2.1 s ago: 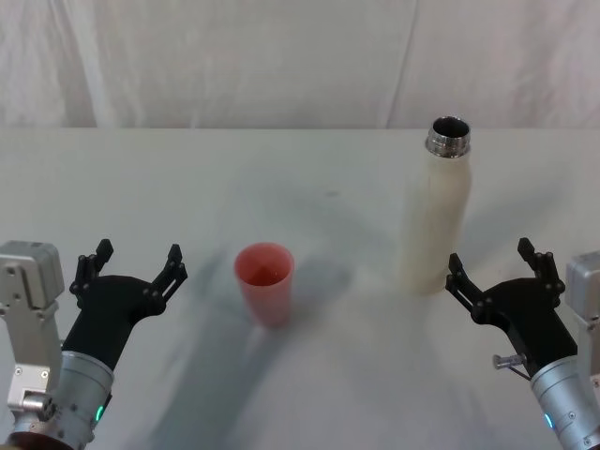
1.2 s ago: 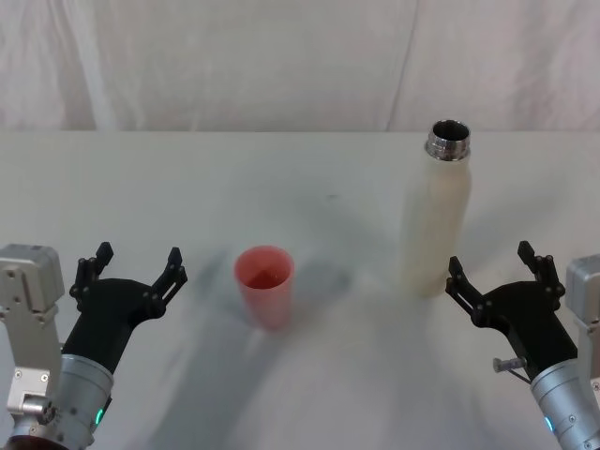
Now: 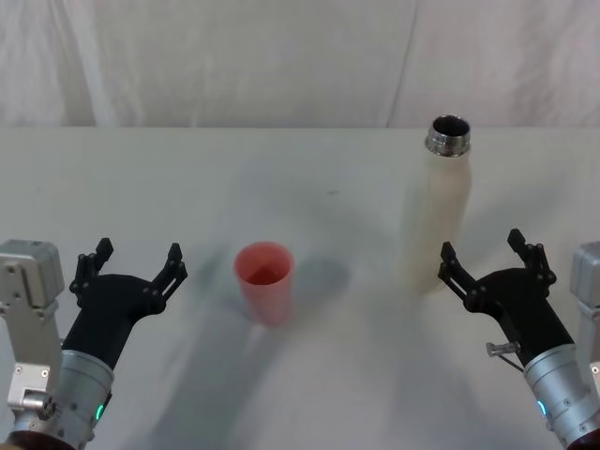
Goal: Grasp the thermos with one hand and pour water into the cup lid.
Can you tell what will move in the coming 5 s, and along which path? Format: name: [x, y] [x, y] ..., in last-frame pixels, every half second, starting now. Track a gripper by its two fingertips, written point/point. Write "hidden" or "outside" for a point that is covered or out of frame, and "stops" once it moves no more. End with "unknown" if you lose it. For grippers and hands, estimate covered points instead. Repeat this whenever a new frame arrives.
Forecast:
robot's right gripper: [446, 242]/[509, 231] [427, 240]/[488, 227] [415, 231]/[475, 216] [410, 219]/[469, 205] [411, 208]/[469, 197] [407, 206]/[465, 194] [401, 202]/[459, 190] [397, 201]/[454, 188] stops

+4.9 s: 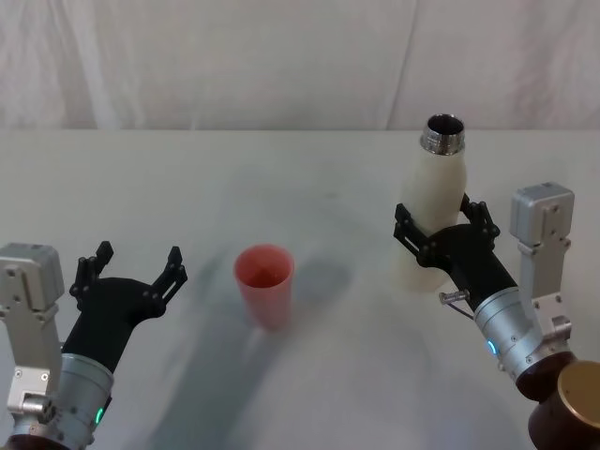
cream thermos bottle: [430, 205] [429, 199] [431, 186] [430, 173] [425, 163] [416, 161] [406, 163] [397, 169] [389, 176] [378, 186] [370, 194]
robot's right gripper: [398, 200]/[453, 188] [394, 194]/[449, 180] [394, 183]/[450, 166] [397, 175]/[453, 152] [390, 172]/[447, 139] [379, 178]/[433, 135] [370, 185]/[418, 136] [360, 195]/[399, 140] [359, 201]/[395, 146] [349, 214]/[381, 158] [340, 221]/[369, 165]

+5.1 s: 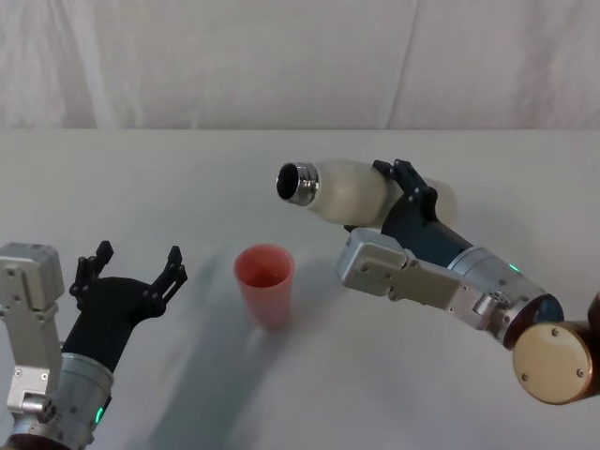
cream thermos bottle: [368, 195] [367, 199] [365, 204] [364, 208] [364, 212] [365, 216] [360, 215] [362, 208] stops
robot's right gripper: [340, 222]/[368, 166] [338, 228]/[362, 173] [335, 233]/[357, 179] [338, 238]/[355, 184] [339, 243]/[352, 189] [341, 245]/[351, 191] [337, 245]/[344, 192] [339, 240]/[345, 187] stops

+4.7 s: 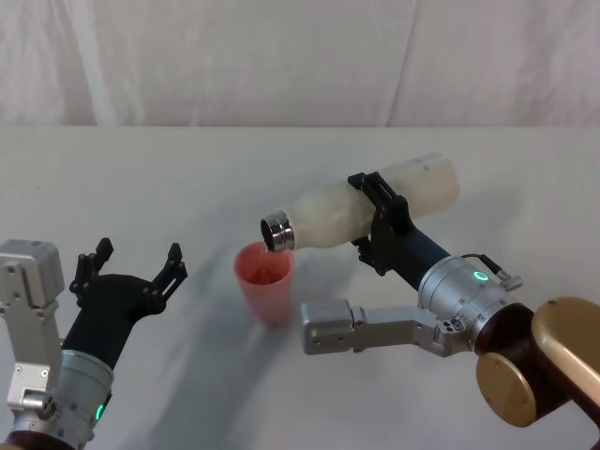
robot's right gripper: [340, 240]/[342, 188] [342, 240]/[344, 188] [343, 237]/[344, 185] [342, 237]/[343, 185] [344, 236]/[344, 185] [345, 235]/[345, 184] [345, 234]/[345, 183] [344, 235]/[344, 183] [345, 235]/[345, 184] [341, 235]/[350, 181] [337, 229]/[353, 173]

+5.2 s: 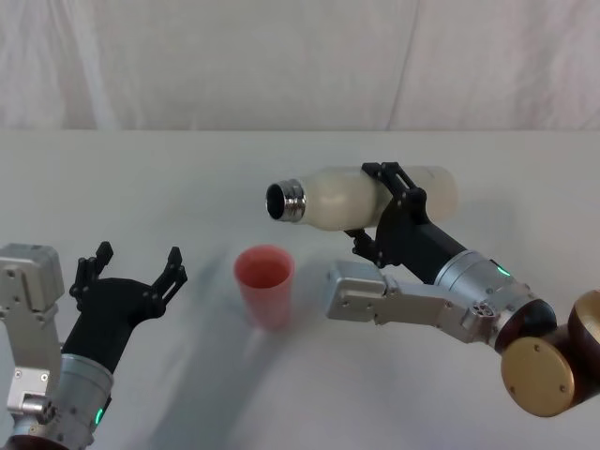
cream thermos bottle: [364, 197] [365, 190] [372, 183] [387, 181] [410, 181] [435, 181] [447, 185] [455, 189] stops
robot's right gripper: [337, 226]/[356, 170] [336, 218]/[363, 162] [338, 214]/[370, 159] [348, 200]/[393, 149] [366, 188]/[420, 148] [398, 180]/[454, 156] [417, 183]/[473, 167] [425, 185]/[480, 172] stops

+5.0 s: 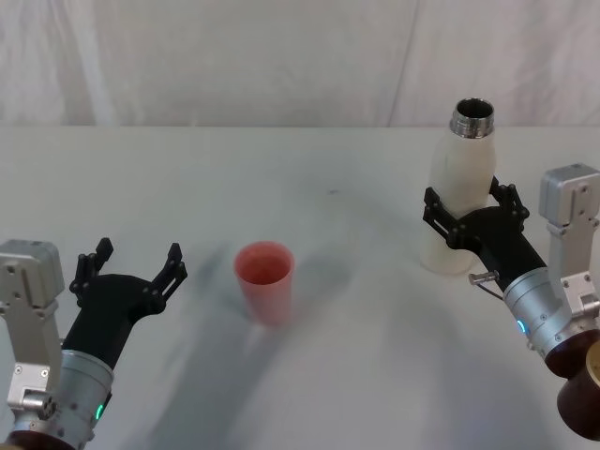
robot's right gripper: [428, 187]/[483, 174] [428, 187]/[483, 174] [427, 187]/[484, 174] [427, 187]/[484, 174] [427, 189]/[485, 175] [435, 192]/[493, 178] [432, 195]/[489, 181] [431, 198]/[488, 182] [434, 205]/[492, 189] [438, 219]/[497, 202] [427, 241]/[485, 223]

